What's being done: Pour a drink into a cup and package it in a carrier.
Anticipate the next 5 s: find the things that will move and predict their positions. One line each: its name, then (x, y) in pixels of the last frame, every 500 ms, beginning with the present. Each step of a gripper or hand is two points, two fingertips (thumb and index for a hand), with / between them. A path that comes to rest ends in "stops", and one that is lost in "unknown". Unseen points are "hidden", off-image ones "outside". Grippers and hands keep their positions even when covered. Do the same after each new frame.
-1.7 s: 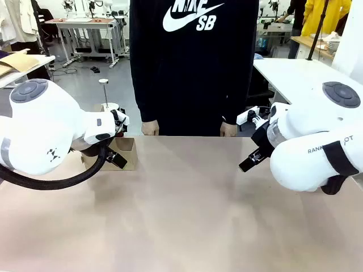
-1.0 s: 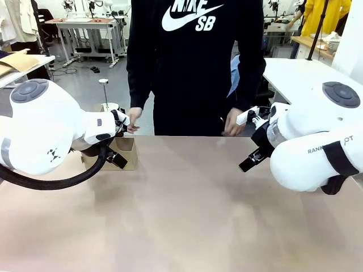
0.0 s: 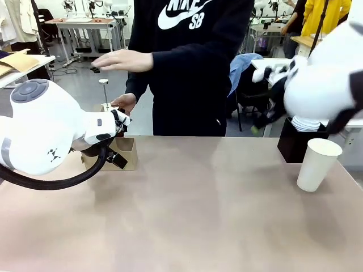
glass French press: (113, 127) (113, 127) (113, 127) (113, 127) (113, 127) (113, 127) (113, 127) (113, 127) (113, 127) (113, 127) (114, 118)
right gripper: (253, 131)/(265, 122) (288, 135)/(295, 123) (323, 138)/(324, 125) (358, 141)/(353, 126) (353, 149)/(349, 133) (349, 158)/(346, 139) (338, 163)/(336, 144) (334, 165)/(333, 147) (326, 171)/(327, 152) (315, 175)/(318, 157) (311, 175)/(314, 158)
hand on the left: (111, 104)/(117, 112) (111, 104)/(117, 112) (111, 103)/(117, 112) (111, 103)/(117, 112) (111, 104)/(117, 112) (112, 104)/(117, 112) (112, 104)/(118, 112) (115, 105)/(119, 112) (115, 105)/(120, 112) (116, 105)/(121, 113) (116, 98)/(121, 106)
hand on the right: (102, 68)/(92, 63) (101, 71)/(89, 74) (100, 74)/(85, 85) (99, 78)/(82, 96) (99, 80)/(83, 99) (100, 83)/(84, 101) (101, 84)/(85, 104) (102, 87)/(88, 108) (103, 90)/(88, 111) (103, 93)/(89, 109) (107, 85)/(94, 95)

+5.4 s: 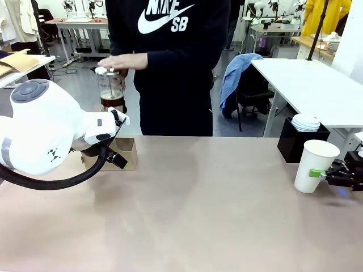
glass French press: (111, 90) (111, 74) (122, 78) (140, 76) (162, 77) (189, 83) (204, 88) (206, 90) (209, 89) (211, 88) (208, 90)
white paper cup: (315, 165) (317, 157) (293, 123) (238, 108) (227, 122) stops
right gripper: (309, 173)/(313, 160) (310, 164)/(313, 151) (283, 125)/(287, 116) (225, 110)/(232, 102) (215, 124)/(221, 116) stops
hand on the left: (117, 71)/(121, 81) (116, 52)/(120, 60) (124, 54)/(128, 63) (138, 52)/(141, 61) (156, 55)/(155, 66) (182, 61)/(182, 72) (200, 65)/(200, 74) (210, 65)/(209, 75) (219, 66)/(216, 74) (225, 67)/(221, 74) (222, 65)/(212, 73)
hand on the right: (109, 58)/(98, 63) (111, 40)/(101, 41) (120, 45)/(111, 47) (143, 42)/(134, 45) (167, 45)/(161, 48) (187, 51)/(195, 55) (205, 61)/(217, 65) (214, 68)/(228, 74) (219, 69)/(234, 81) (223, 69)/(238, 84) (218, 66)/(233, 76)

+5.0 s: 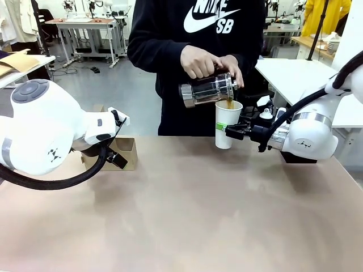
glass French press: (208, 90) (205, 97) (152, 112) (133, 119) (122, 124) (114, 128) stops
white plastic lid: hidden hidden hidden hidden hidden hidden hidden hidden hidden (302, 74) (230, 103)
hand on the left: (222, 65)/(212, 73) (199, 69)/(195, 85) (151, 85)/(144, 94) (138, 98)/(131, 106) (134, 110)/(127, 118) (133, 123)/(127, 130) (148, 135)/(143, 141) (164, 134)/(159, 139) (176, 130)/(173, 135) (187, 124)/(189, 129) (216, 118)/(219, 151)
hand on the right: (218, 66)/(233, 76) (199, 67)/(209, 71) (154, 81)/(150, 88) (153, 86)/(147, 95) (162, 89)/(158, 99) (169, 91)/(167, 103) outside (297, 103)/(309, 106) (294, 90)/(310, 98) (288, 65)/(311, 74) (223, 95)/(225, 104)

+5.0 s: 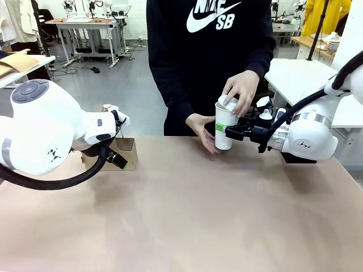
glass French press: (114, 128) (114, 128) (114, 128) (114, 128) (114, 128) (114, 128) (114, 128) (135, 123) (187, 111) (231, 97) (247, 79)
white paper cup: (227, 125) (227, 125) (228, 125) (228, 126) (227, 126) (227, 126) (231, 121) (242, 102) (250, 73) (258, 50) (258, 50)
white plastic lid: (230, 103) (228, 105) (230, 107) (230, 109) (230, 108) (230, 108) (234, 102) (245, 80) (255, 47) (263, 21) (263, 21)
right gripper: (216, 126)/(222, 118) (216, 126)/(222, 118) (216, 126)/(223, 119) (217, 128)/(223, 120) (216, 128)/(222, 120) (216, 128)/(222, 120) (221, 123)/(227, 115) (231, 103)/(237, 97) (239, 74)/(245, 69) (246, 51)/(251, 48) (246, 51)/(252, 48)
hand on the left: (216, 118)/(219, 151) (216, 114)/(218, 151) (217, 114)/(219, 150) (206, 117)/(206, 146) (175, 124)/(175, 134) (132, 126)/(127, 131) (119, 111)/(113, 117) (137, 104)/(132, 109) (181, 94)/(179, 102) (219, 84)/(219, 93) (235, 69)/(236, 77)
hand on the right: (223, 95)/(225, 104) (213, 101)/(220, 109) (213, 104)/(219, 113) (221, 106)/(226, 117) (237, 110)/(244, 118) outside outside (221, 129)/(219, 135) outside outside outside

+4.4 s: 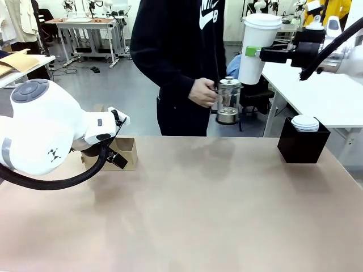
glass French press: (228, 101) (244, 83) (259, 65) (274, 58) (287, 57) (295, 55) hidden hidden (314, 66) stops
left gripper: (126, 167)/(112, 160) (126, 167)/(112, 160) (126, 167)/(112, 160) (113, 139)/(94, 128) (103, 105)/(74, 99) (110, 108)/(83, 105) (115, 110)/(88, 109) (117, 113)/(90, 113) (115, 117)/(94, 117) (110, 118)/(100, 119) (107, 119)/(104, 119)
hand on the left: (216, 87)/(216, 96) (231, 72)/(233, 80) (247, 57)/(249, 65) outside outside outside outside outside outside outside (254, 90)/(251, 93)

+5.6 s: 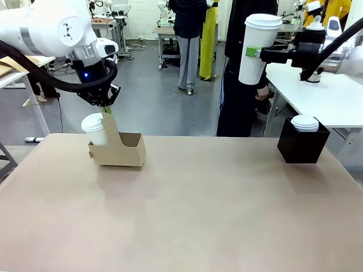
white paper cup: (258, 50) (258, 50) (258, 50) (258, 50) (258, 50) (258, 50) (257, 52) (252, 62) (239, 77) (227, 92) (214, 107)
white plastic lid: (263, 21) (263, 21) (263, 21) (263, 21) (263, 21) (263, 21) (263, 23) (260, 33) (246, 49) (233, 65) (219, 80)
cardboard cup carrier: (116, 144) (127, 139) (153, 158) (179, 177) (176, 182) stops
white lidded paper cup: (100, 137) (107, 130) (134, 150) (161, 169) (158, 175) stops
left gripper: (109, 114)/(107, 114) (120, 104)/(117, 104) (149, 125)/(145, 125) (177, 145)/(173, 146) (177, 153)/(173, 154) (178, 153)/(173, 154) (179, 148)/(170, 149) (179, 123)/(153, 125) (157, 126)/(133, 126) (134, 129)/(112, 126) (112, 132)/(92, 127)
right gripper: (246, 51)/(252, 48) (246, 51)/(252, 48) (246, 51)/(252, 48) (246, 51)/(252, 48) (246, 51)/(252, 48) (246, 51)/(252, 48) (246, 53)/(251, 49) (243, 64)/(247, 59) (233, 80)/(235, 73) (222, 97)/(223, 88) (212, 113)/(212, 103)
hand on the left: (258, 96)/(256, 98) (255, 97)/(252, 100) (256, 97)/(253, 99) (256, 96)/(254, 99) (252, 94)/(250, 98) (242, 92)/(239, 95) (226, 91)/(224, 93) (209, 91)/(206, 94) (198, 92)/(196, 95) (186, 93)/(185, 97) (174, 94)/(174, 98)

